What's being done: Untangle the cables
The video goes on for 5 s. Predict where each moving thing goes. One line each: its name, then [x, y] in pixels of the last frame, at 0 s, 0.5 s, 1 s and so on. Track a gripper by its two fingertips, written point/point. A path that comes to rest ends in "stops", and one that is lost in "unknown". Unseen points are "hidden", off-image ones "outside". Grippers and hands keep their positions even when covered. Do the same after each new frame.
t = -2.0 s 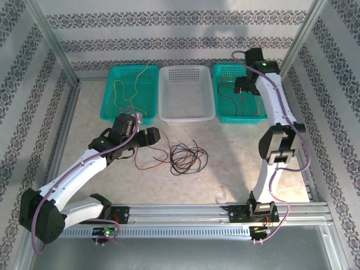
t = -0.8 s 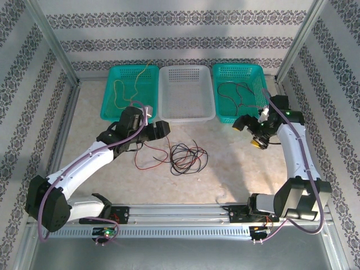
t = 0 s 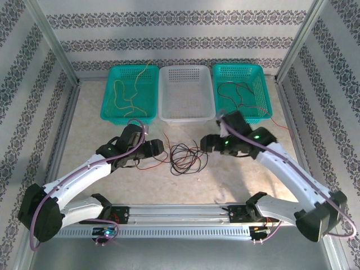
short black cable: [183, 152] [183, 152] [181, 153] [181, 142] [193, 117] [192, 97] [188, 85] [185, 95] [181, 106] stops
long black cable: [184, 157] [184, 157] [184, 157] [184, 157] [184, 157] [184, 157] [184, 157] [184, 157] [183, 156] [182, 152] [183, 144]
robot's left gripper: [151, 150]/[162, 147] [140, 155]/[151, 153] [136, 153]/[146, 150] [149, 144]/[158, 142] [172, 121]/[179, 121] [166, 123]/[175, 122] [147, 139]/[162, 137] [163, 149]/[172, 149] [167, 152]/[172, 152] [170, 151]/[170, 151] [175, 132]/[175, 132]
robot's right gripper: [203, 146]/[219, 148] [184, 167]/[193, 165] [172, 163]/[174, 162] [174, 142]/[175, 142] [191, 112]/[191, 112] [185, 85]/[186, 85] [181, 70]/[185, 72] [192, 93]/[200, 96] [216, 130]/[224, 133] [217, 132]/[225, 135] [209, 135]/[218, 138]

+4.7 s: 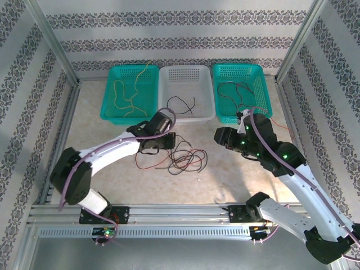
long black cable: [181, 150] [184, 140] [186, 129] [190, 118] [186, 105] [187, 90] [190, 84] [172, 61] [169, 61] [173, 71] [178, 85]
black cable: [190, 161] [187, 162] [184, 162] [183, 162] [182, 160] [181, 152] [187, 148] [205, 151] [213, 151] stops
red cable: [187, 159] [184, 160] [181, 162] [181, 163] [179, 160] [181, 155] [191, 150] [206, 151] [211, 153] stops
robot's left gripper: [173, 143]/[173, 143] [176, 121]/[176, 121] [177, 106]/[177, 106] [182, 94]/[182, 94] [176, 79]/[176, 79] [180, 63]/[180, 63] [181, 55]/[181, 55] [148, 31]/[148, 31] [150, 28]/[150, 28] [166, 44]/[166, 44] [171, 69]/[178, 62]
robot's right gripper: [215, 134]/[223, 137] [204, 135]/[213, 138] [193, 136]/[204, 138] [195, 137]/[206, 140] [195, 142]/[206, 146] [194, 150]/[206, 154] [197, 157]/[201, 159] [215, 165]/[215, 165] [217, 156]/[226, 161] [219, 149]/[229, 154] [218, 144]/[230, 148]

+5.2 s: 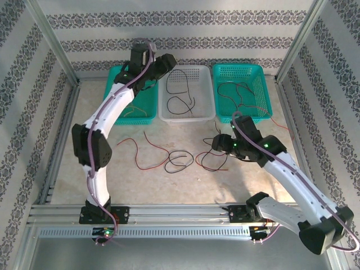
long black cable: [180, 90] [185, 95] [187, 97] stops
black cable: [214, 151] [214, 151] [214, 151] [210, 148] [205, 135] [201, 110] [201, 92] [201, 74] [188, 82] [174, 93] [170, 98]
red cable: [211, 154] [211, 154] [211, 153] [209, 152] [202, 150] [198, 149] stops
robot's left gripper: [167, 68]/[174, 62] [146, 104]/[155, 101] [137, 132]/[144, 129] [143, 134]/[149, 132] [156, 130]/[163, 128] [184, 131]/[191, 130] [181, 135]/[188, 134] [169, 139]/[177, 138] [157, 139]/[167, 138] [151, 138]/[163, 137] [142, 133]/[155, 131]
robot's right gripper: [215, 144]/[227, 149] [216, 147]/[230, 149] [217, 148]/[227, 149] [220, 144]/[220, 144] [210, 131]/[211, 131] [210, 104]/[210, 104] [207, 89]/[207, 89] [214, 64]/[214, 64] [200, 58]/[201, 58] [187, 71]/[196, 76] [189, 89]/[199, 93]

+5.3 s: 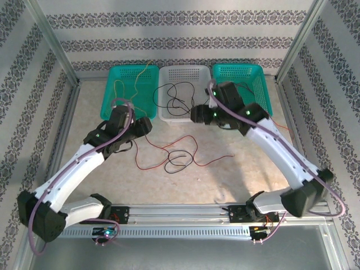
red cable: [197, 151] [197, 151] [197, 151] [197, 151] [197, 151] [200, 142] [203, 132] [213, 116] [232, 91] [235, 90] [233, 95]
robot's left gripper: [138, 128]/[148, 124] [158, 120]/[168, 118] [165, 126]/[175, 125] [148, 136]/[159, 135] [146, 137]/[157, 136] [144, 140]/[155, 139] [149, 140]/[159, 139] [153, 138]/[162, 137] [153, 138]/[162, 137] [148, 136]/[158, 134] [142, 138]/[152, 136]
robot's right gripper: [193, 114]/[204, 116] [208, 151]/[220, 153] [210, 156]/[222, 159] [208, 159]/[217, 161] [192, 157]/[201, 157] [197, 163]/[199, 163] [197, 150]/[197, 150] [217, 99]/[217, 99] [237, 66]/[238, 66] [235, 66]/[235, 66] [231, 69]/[237, 74]

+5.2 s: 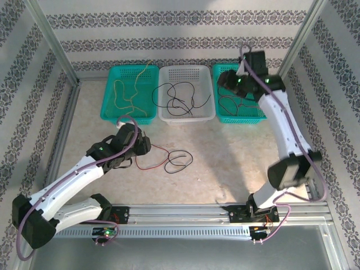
looped black cable: [179, 161] [179, 161] [179, 161] [179, 161] [179, 162] [180, 163] [186, 158] [195, 133] [196, 72] [198, 83] [194, 101]
robot's left gripper: [136, 145]/[147, 143] [133, 164]/[141, 163] [141, 163]/[147, 161] [167, 157]/[172, 155] [169, 159]/[172, 158] [169, 159]/[172, 158] [174, 160]/[174, 160] [182, 131]/[182, 131] [179, 62]/[179, 62] [182, 64]/[190, 61] [160, 91]/[172, 89]
robot's right gripper: [220, 81]/[227, 86] [203, 140]/[211, 141] [197, 146]/[205, 147] [200, 145]/[209, 146] [205, 145]/[213, 147] [206, 145]/[215, 146] [207, 144]/[216, 146] [208, 141]/[216, 143] [206, 134]/[215, 136] [216, 140]/[226, 141] [207, 138]/[217, 140]

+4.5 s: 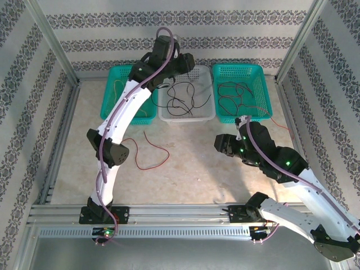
looped black cable: [198, 83] [194, 101] [192, 107] stops
red cable: [146, 151] [146, 151] [146, 151] [146, 151] [146, 150] [146, 148] [146, 148] [146, 148] [145, 150] [137, 141] [150, 103]
robot's left gripper: [182, 63]/[190, 61] [161, 90]/[173, 88] [131, 148]/[140, 147] [131, 149]/[135, 148] [131, 149]/[136, 148] [132, 146]/[138, 144] [133, 144]/[140, 141] [135, 137]/[141, 134] [138, 140]/[138, 140] [134, 124]/[134, 124] [146, 71]/[146, 71]
robot's right gripper: [216, 140]/[226, 141] [207, 138]/[217, 140] [182, 133]/[191, 134] [181, 136]/[190, 136] [187, 138]/[197, 138] [187, 140]/[197, 140] [188, 140]/[197, 140] [187, 140]/[197, 140] [186, 139]/[196, 139] [187, 137]/[197, 136] [195, 126]/[204, 127]

